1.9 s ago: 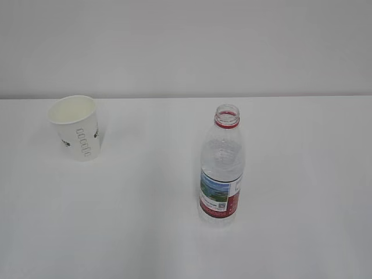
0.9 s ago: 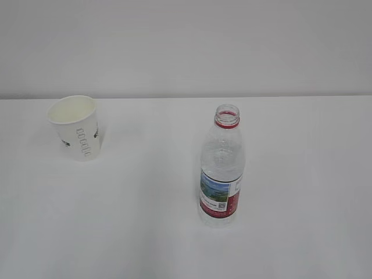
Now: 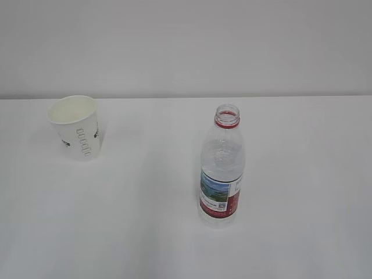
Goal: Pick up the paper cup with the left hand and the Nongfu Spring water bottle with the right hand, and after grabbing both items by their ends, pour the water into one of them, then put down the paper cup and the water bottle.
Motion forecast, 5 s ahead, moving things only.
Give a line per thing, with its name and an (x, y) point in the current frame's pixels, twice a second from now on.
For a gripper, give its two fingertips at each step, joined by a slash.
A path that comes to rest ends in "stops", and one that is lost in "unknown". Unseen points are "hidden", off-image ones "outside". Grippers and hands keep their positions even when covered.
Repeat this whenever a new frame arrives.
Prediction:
robot's right gripper: outside outside outside outside outside outside outside outside outside outside (355, 39)/outside

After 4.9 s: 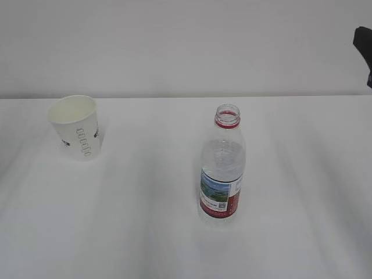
robot's left gripper: outside outside outside/(6, 94) outside outside/(11, 169) (3, 183)/(25, 190) (22, 186)/(49, 203) (28, 188)/(55, 208) (31, 189)/(57, 209) (33, 190)/(59, 210) (19, 186)/(48, 198)
robot's right gripper: (358, 35)/outside (343, 47)/outside (326, 76)/(362, 66) (324, 110)/(359, 101) (327, 156)/(362, 147) (314, 190)/(346, 176) (293, 209)/(319, 186) (272, 228)/(295, 199) (260, 225)/(281, 192) (253, 217)/(274, 187) (245, 204)/(264, 177)

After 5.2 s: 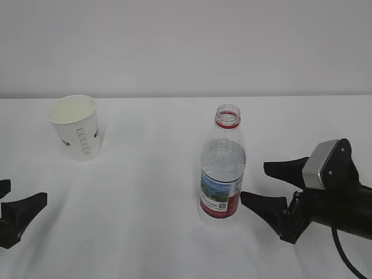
clear water bottle with red label: (222, 167) (222, 167) (222, 167) (221, 162) (220, 159) (217, 161) (215, 160) (215, 160) (222, 151) (243, 135) (264, 128)
robot's right gripper: (242, 196)/(262, 170) (237, 198)/(254, 171) (223, 201)/(237, 170) (221, 198)/(236, 168) (213, 194)/(227, 167) (191, 196)/(204, 168) (190, 190)/(200, 168) (190, 189)/(199, 169) (196, 181)/(207, 163) (217, 164)/(229, 147) (231, 157)/(244, 140)

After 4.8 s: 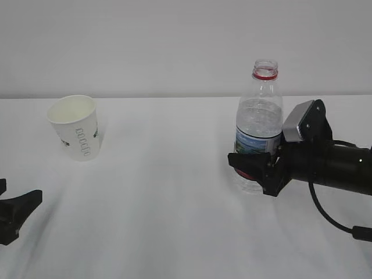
white paper cup: (76, 127) (76, 127) (76, 127) (76, 127) (76, 127) (76, 127) (76, 127) (76, 127) (79, 126) (79, 124) (83, 121)
clear water bottle with red label: (259, 128) (274, 126) (297, 125) (332, 127) (346, 128) stops
robot's left gripper: (13, 185)/(41, 194) (13, 185)/(41, 194) (13, 185)/(41, 194) (14, 185)/(41, 194) (17, 183)/(45, 193) (30, 160)/(61, 172) (43, 142)/(72, 152) (55, 133)/(82, 142) (70, 130)/(96, 141) (75, 130)/(100, 141) (87, 128)/(110, 139)
robot's right gripper: (228, 157)/(241, 141) (238, 152)/(252, 136) (262, 157)/(282, 144) (296, 152)/(321, 143) (310, 150)/(338, 142) stops

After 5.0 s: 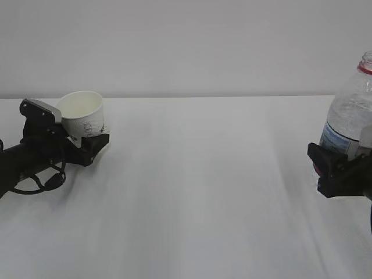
white paper cup: (83, 121) (85, 119) (79, 112) (65, 113) (53, 128) (54, 150) (64, 163) (87, 174) (123, 179) (166, 186) (201, 191)
clear water bottle with red label: (347, 126) (347, 126) (346, 126) (346, 127) (346, 127) (342, 128) (332, 131) (327, 134) (326, 134) (323, 136) (319, 139)
robot's left gripper: (88, 128)/(112, 139) (94, 130)/(113, 139) (89, 115)/(109, 124) (77, 120)/(98, 129) (66, 133)/(89, 143) (67, 161)/(88, 175) (82, 169)/(99, 187) (105, 184)/(118, 209) (141, 179)/(152, 210) (184, 183)/(193, 219) (211, 203)/(218, 242)
robot's right gripper: (310, 149)/(337, 141) (310, 149)/(337, 141) (310, 149)/(337, 141) (310, 149)/(337, 141) (310, 149)/(337, 141) (302, 152)/(328, 143) (292, 158)/(316, 146) (287, 161)/(311, 148) (287, 162)/(310, 149) (284, 164)/(306, 150) (280, 167)/(303, 152)

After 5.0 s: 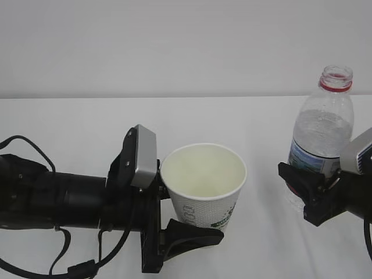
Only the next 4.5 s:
white paper cup: (203, 192) (217, 185) (230, 195) (231, 194) (230, 195) (231, 194) (231, 195) (230, 189) (225, 170) (226, 155)
clear water bottle with red label: (319, 139) (316, 142) (312, 145) (302, 132) (300, 101) (303, 88) (299, 93) (294, 87) (291, 74) (288, 71)
robot's left gripper: (212, 201)/(220, 240) (230, 195)/(237, 234) (236, 203)/(243, 244) (239, 202)/(245, 244) (237, 203)/(244, 244) (239, 202)/(245, 244) (240, 205)/(246, 247) (235, 200)/(243, 240) (228, 183)/(240, 218) (231, 155)/(245, 186)
robot's right gripper: (280, 167)/(302, 152) (279, 168)/(300, 153) (274, 173)/(295, 155) (264, 162)/(283, 141) (262, 129)/(282, 106) (270, 116)/(290, 87) (272, 118)/(290, 87) (276, 116)/(289, 85) (276, 95)/(289, 62) (277, 85)/(288, 52)

